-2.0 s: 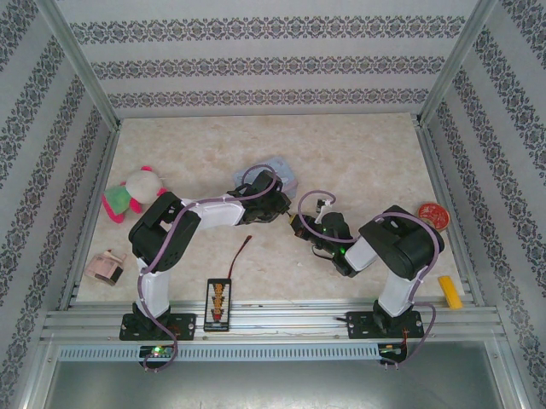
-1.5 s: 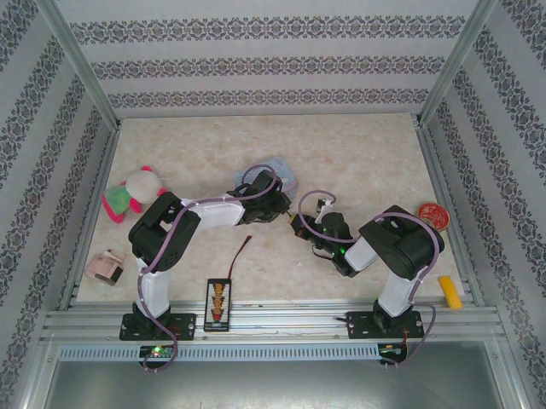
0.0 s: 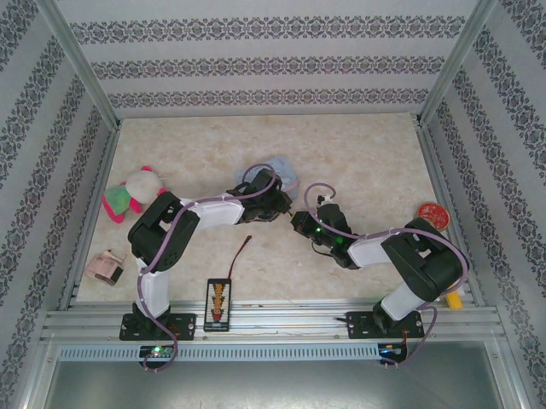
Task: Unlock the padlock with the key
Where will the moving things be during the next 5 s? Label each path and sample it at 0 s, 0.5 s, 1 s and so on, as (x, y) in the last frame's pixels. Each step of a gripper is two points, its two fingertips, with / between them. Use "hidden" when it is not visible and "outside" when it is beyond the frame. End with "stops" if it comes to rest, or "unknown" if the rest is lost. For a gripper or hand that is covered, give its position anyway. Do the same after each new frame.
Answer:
small key on ring: (292, 215) (296, 216) (303, 222) (302, 221) (299, 216) (296, 212) (294, 212) (293, 211) stops
robot's right gripper: (293, 217)/(293, 217) (297, 216)/(298, 216) (305, 223)/(305, 223) (304, 222)/(305, 222) (300, 214)/(300, 214) (298, 214)/(299, 214) (297, 213)/(297, 213) (295, 213)/(295, 213) (294, 214)/(294, 214) (295, 211)/(296, 211) (288, 214)/(288, 215)

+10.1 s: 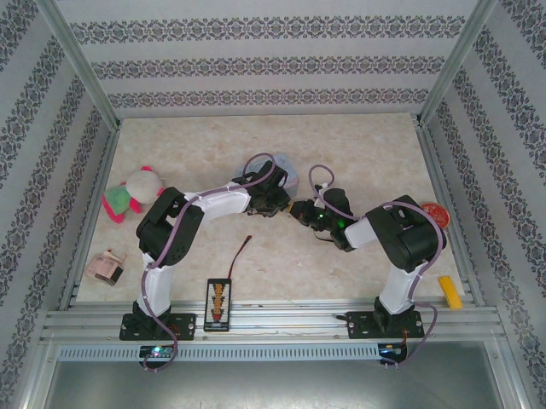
robot's left gripper: (281, 209)/(286, 204) (272, 217)/(291, 200) (272, 211)/(293, 197) (267, 215)/(284, 203) (270, 208)/(282, 198) (269, 205)/(281, 197) (271, 203)/(280, 198) (273, 202)/(280, 198) (275, 202)/(280, 200) (277, 203)/(279, 202) (277, 211)/(279, 210)
robot's right gripper: (288, 208)/(289, 208) (289, 203)/(290, 204) (287, 200)/(288, 201) (286, 199)/(287, 201) (286, 199)/(287, 201) (291, 198)/(292, 200) (296, 194)/(296, 195) (287, 193)/(288, 193) (281, 196)/(282, 196) (286, 202)/(286, 202) (294, 213)/(295, 213)

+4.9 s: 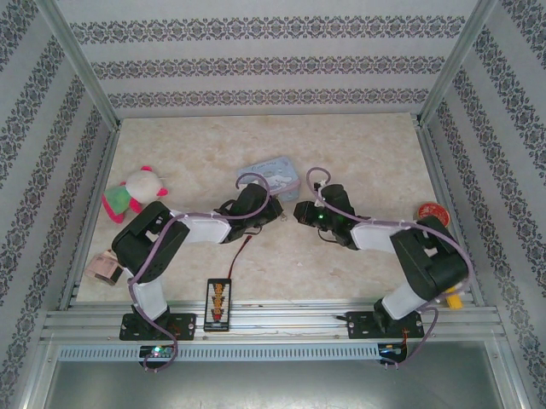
robot's right gripper: (294, 210)/(296, 210) (294, 231)/(295, 231) (291, 232)/(291, 232) (287, 228)/(288, 228) (293, 226)/(299, 225) (292, 226)/(299, 223) (285, 228)/(292, 224) (285, 220)/(286, 219) (285, 218)/(285, 218) stops

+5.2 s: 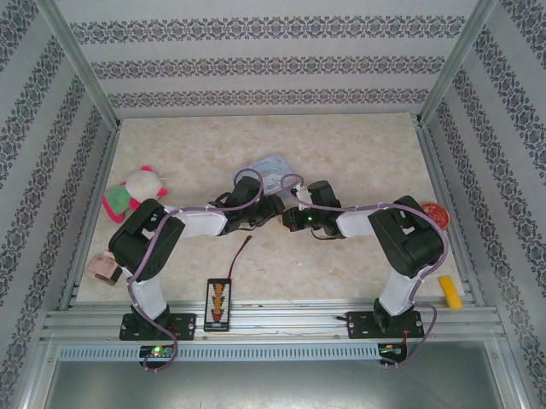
robot's left gripper: (273, 214)/(283, 208) (276, 207)/(283, 202) (278, 206)/(281, 204) (272, 214)/(283, 207) (259, 208)/(280, 195) (241, 205)/(265, 194) (226, 194)/(252, 185) (221, 190)/(248, 182) (222, 191)/(249, 185) stops
robot's right gripper: (281, 218)/(282, 218) (281, 217)/(282, 217) (282, 217)/(283, 217) (282, 216)/(282, 216) (284, 219)/(285, 219) (284, 219)/(287, 219) (282, 210)/(289, 209) (280, 211)/(288, 211) (276, 211)/(284, 212) (278, 213)/(282, 213) (279, 211)/(280, 212)

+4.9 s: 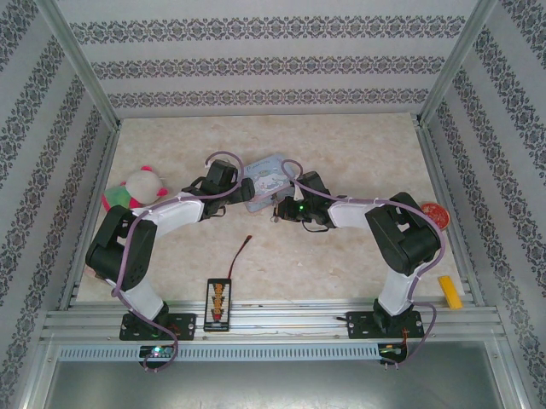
small padlock: (276, 205) (276, 205) (276, 204) (276, 202) (276, 200) (277, 199) (278, 196) (279, 194) (283, 192) (295, 193) (305, 199)
small key on ring: (274, 217) (273, 217) (273, 216) (273, 213) (272, 211) (272, 209) (274, 205) (275, 203) (279, 202) (292, 204) (305, 210)
robot's left gripper: (220, 193)/(247, 188) (220, 194)/(247, 189) (219, 194)/(246, 189) (219, 194)/(246, 189) (218, 194)/(245, 189) (217, 194)/(244, 189) (217, 193)/(244, 188) (217, 194)/(244, 189) (221, 195)/(244, 189) (224, 196)/(245, 188) (232, 186)/(247, 178)
robot's right gripper: (279, 211)/(280, 212) (279, 211)/(280, 211) (278, 210)/(279, 210) (278, 207)/(278, 208) (278, 203)/(278, 204) (278, 202)/(278, 202) (279, 199)/(280, 199) (280, 198)/(281, 198) (286, 198)/(286, 198) (297, 195)/(298, 195) (314, 205)/(314, 205)

